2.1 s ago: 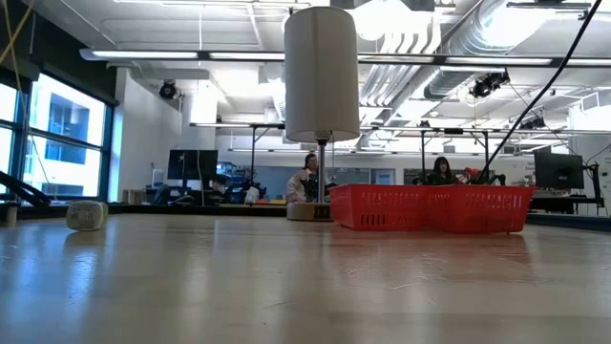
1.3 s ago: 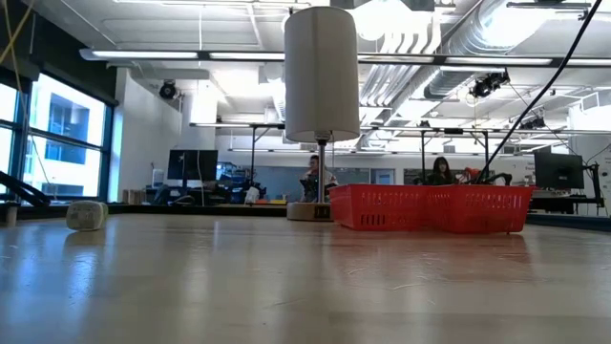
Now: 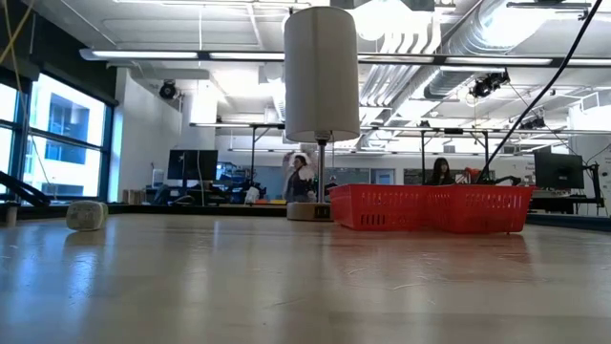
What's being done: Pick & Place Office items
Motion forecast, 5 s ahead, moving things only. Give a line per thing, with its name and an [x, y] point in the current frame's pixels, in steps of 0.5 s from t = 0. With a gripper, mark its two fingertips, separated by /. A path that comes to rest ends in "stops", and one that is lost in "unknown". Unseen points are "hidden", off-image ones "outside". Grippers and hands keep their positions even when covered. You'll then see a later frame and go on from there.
small blue item: hidden hidden hidden hidden hidden hidden hidden [508, 19] [465, 59] [393, 124] [384, 154]
robot's right gripper: outside outside outside outside outside outside outside outside [538, 53]/[515, 82] [414, 111]/[422, 119] [387, 150]/[396, 151]

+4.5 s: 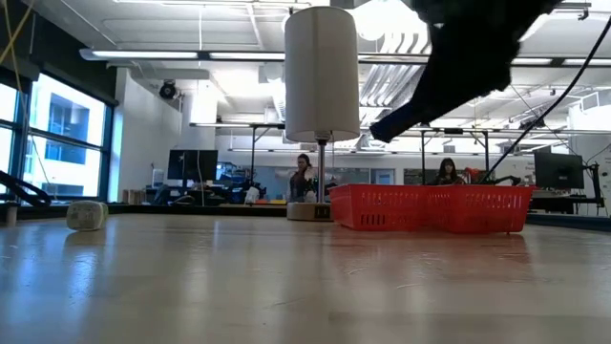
small blue item: [393, 124] [384, 154] [376, 183] [369, 209] [370, 220] stops
robot's left gripper: outside outside outside outside outside outside [88, 0]/outside [96, 86]/[52, 79] [101, 165]/[64, 167] [138, 173]/[108, 174] [114, 187]/[74, 186]
robot's right gripper: [414, 111]/[422, 119] [387, 150]/[396, 151] [371, 181]/[381, 179] [359, 182]/[372, 182] [353, 179]/[370, 180] [363, 107]/[378, 120] [407, 56]/[414, 87] [441, 12]/[440, 55] [431, 8]/[432, 50] [431, 8]/[433, 50] [429, 39]/[430, 75]

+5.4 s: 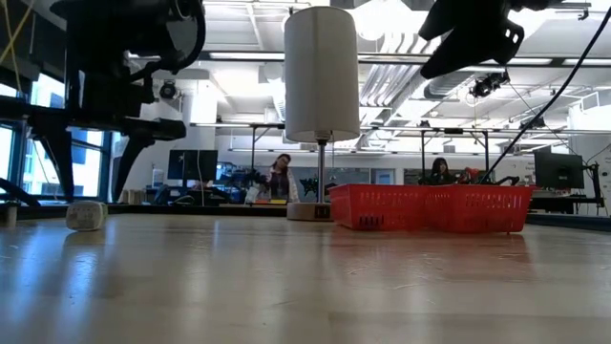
white power adapter: [87, 216] [91, 216] [96, 216] [128, 191] hidden hidden hidden hidden hidden hidden hidden
robot's left gripper: [112, 196]/[71, 196] [114, 217]/[73, 220] [105, 221]/[74, 222] [121, 215]/[94, 216] [240, 33]/[209, 29] outside outside outside outside outside outside
robot's right gripper: [422, 42]/[425, 77] [409, 31]/[412, 69] [394, 33]/[400, 70] [387, 25]/[395, 66] [364, 70]/[369, 105] outside outside outside outside outside outside

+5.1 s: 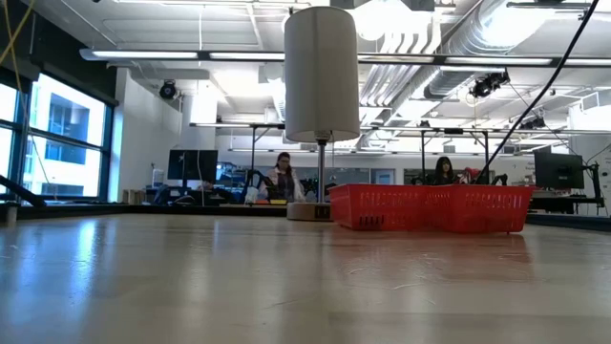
white power adapter: hidden hidden hidden hidden [458, 48] [458, 91] [457, 144] [458, 178] hidden hidden hidden
robot's left gripper: outside outside outside outside outside outside [359, 3]/outside [356, 7]/outside [357, 10]/outside outside outside
robot's right gripper: outside outside outside outside [423, 36]/[426, 52] [485, 138]/[495, 137] [464, 165]/[474, 162] [471, 200]/[480, 196] [469, 195]/[486, 186] [489, 142]/[497, 139] [546, 87]/[542, 91]

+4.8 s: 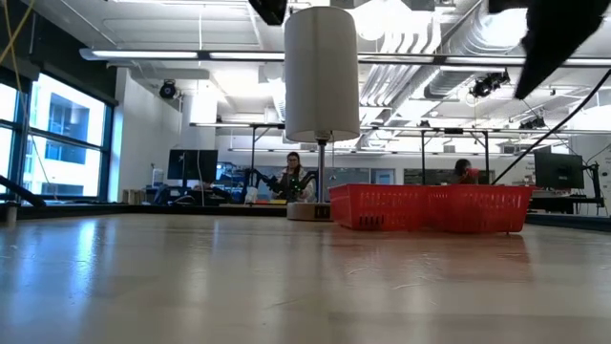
robot's left gripper: outside outside outside [243, 24]/[243, 24] [205, 41]/[205, 41] [185, 77]/[185, 77] [156, 91]/[156, 91] [159, 100]/[159, 100] [163, 103]/[163, 103] [164, 109]/[164, 109] [164, 109]/[164, 108]
robot's right gripper: [511, 101]/[512, 103] [562, 68]/[561, 69] [567, 13]/[567, 13] [569, 22]/[569, 22] [587, 46]/[587, 46] [571, 72]/[571, 72] [544, 101]/[544, 101] stops

